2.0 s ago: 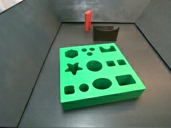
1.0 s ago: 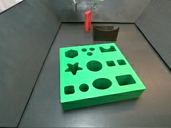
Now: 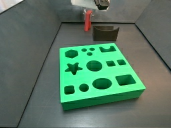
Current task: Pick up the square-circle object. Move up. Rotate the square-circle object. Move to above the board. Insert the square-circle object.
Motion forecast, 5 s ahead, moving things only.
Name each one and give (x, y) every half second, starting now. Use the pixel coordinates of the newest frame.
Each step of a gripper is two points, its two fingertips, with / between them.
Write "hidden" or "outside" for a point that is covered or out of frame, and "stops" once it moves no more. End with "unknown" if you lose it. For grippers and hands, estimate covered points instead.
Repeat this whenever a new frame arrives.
red square-circle peg: (88, 21) (88, 20) (89, 18) (89, 11) (83, 7) (76, 3) (75, 1) (74, 2) (74, 4) (74, 11) (75, 21)
gripper: (92, 21)/(86, 20) (91, 20)/(86, 19) (92, 20)/(86, 19) (93, 11)/(87, 10) (88, 7)/(81, 6) outside outside outside outside (79, 10)/(71, 10) (79, 20)/(72, 20)

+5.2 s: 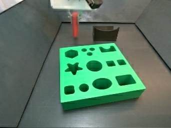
red square-circle peg: (75, 24) (75, 27) (75, 29) (75, 29) (75, 29) (75, 29) (75, 29) (75, 29) (75, 29) (75, 29) (74, 21)
gripper: (80, 24)/(72, 24) (84, 28)/(68, 28) (85, 19)/(68, 19) (84, 13)/(67, 13) (83, 14)/(68, 12) (81, 15)/(70, 11) (78, 16)/(73, 11) (75, 16)/(75, 11) (75, 22)/(76, 16) (75, 30)/(76, 26) (74, 22)/(74, 20)

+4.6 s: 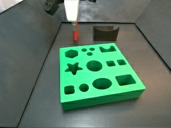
red square-circle peg: (75, 29) (73, 19) (72, 9) (70, 2) (70, 0) hidden hidden hidden hidden hidden (75, 2)
gripper: (76, 29)/(76, 26) (74, 20)/(74, 17) (72, 8)/(73, 5) outside outside outside outside outside outside outside outside

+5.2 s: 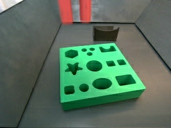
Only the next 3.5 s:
red square-circle peg: (75, 2) (73, 23) (68, 44) (67, 61) (71, 71) (77, 74) (69, 78) (69, 88)
green shape board: (97, 75) (97, 75) (97, 75) (97, 75) (97, 75) (97, 75) (94, 75) (92, 77)
gripper: outside (86, 24)/(67, 27) (79, 44)/(61, 48) (79, 63)/(62, 67) (80, 71)/(64, 75) (88, 73)/(73, 76) (78, 78)/(63, 80) (77, 88)/(63, 90)

